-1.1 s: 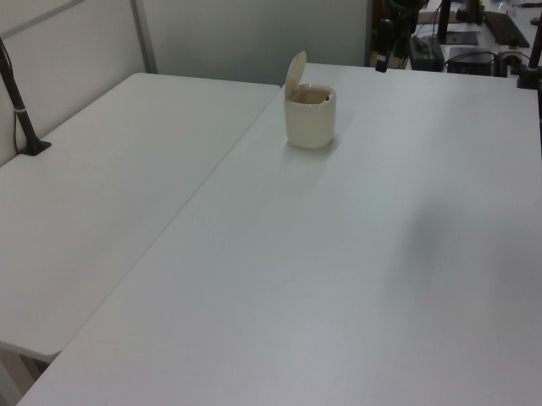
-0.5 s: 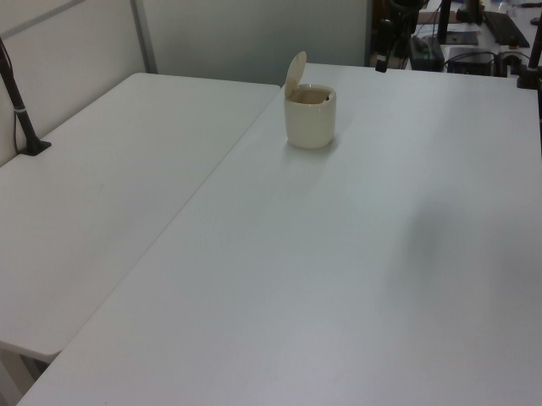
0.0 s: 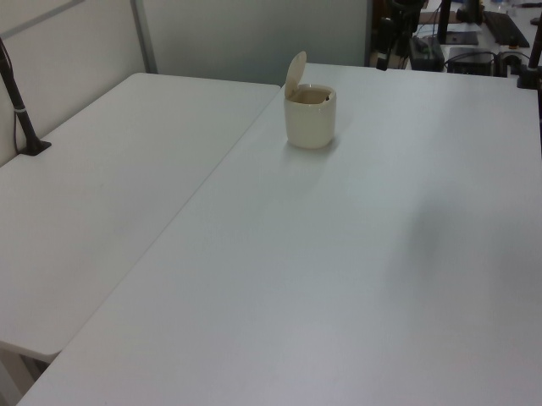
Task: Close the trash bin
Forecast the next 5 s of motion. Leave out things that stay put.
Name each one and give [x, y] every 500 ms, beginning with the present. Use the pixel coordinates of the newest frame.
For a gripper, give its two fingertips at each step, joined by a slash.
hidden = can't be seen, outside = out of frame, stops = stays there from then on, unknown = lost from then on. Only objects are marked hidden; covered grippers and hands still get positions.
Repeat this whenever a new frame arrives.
cream trash bin lid: [296, 74] [296, 74] [296, 74] [296, 74] [296, 74] [296, 74] [296, 74] [296, 75] [298, 76] [303, 81] [307, 88]
gripper: [399, 56]/[382, 69] [393, 51]/[367, 59] [350, 35]/[332, 32] [309, 10]/[309, 10] [292, 32]/[292, 31] [291, 43]/[291, 43] [290, 50]/[290, 49] [292, 53]/[291, 52] [297, 58]/[297, 58] [306, 67]/[306, 67] [312, 81]/[312, 81]

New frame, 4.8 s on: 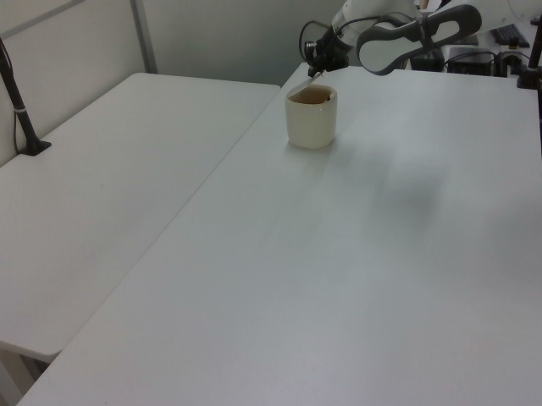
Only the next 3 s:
cream trash bin lid: [305, 85] [310, 93] stops
gripper: [310, 75]/[310, 75] [313, 93]/[313, 93] [313, 96]/[313, 96] [330, 86]/[313, 84] [356, 57]/[323, 54] [398, 48]/[365, 52] [403, 48]/[383, 59]

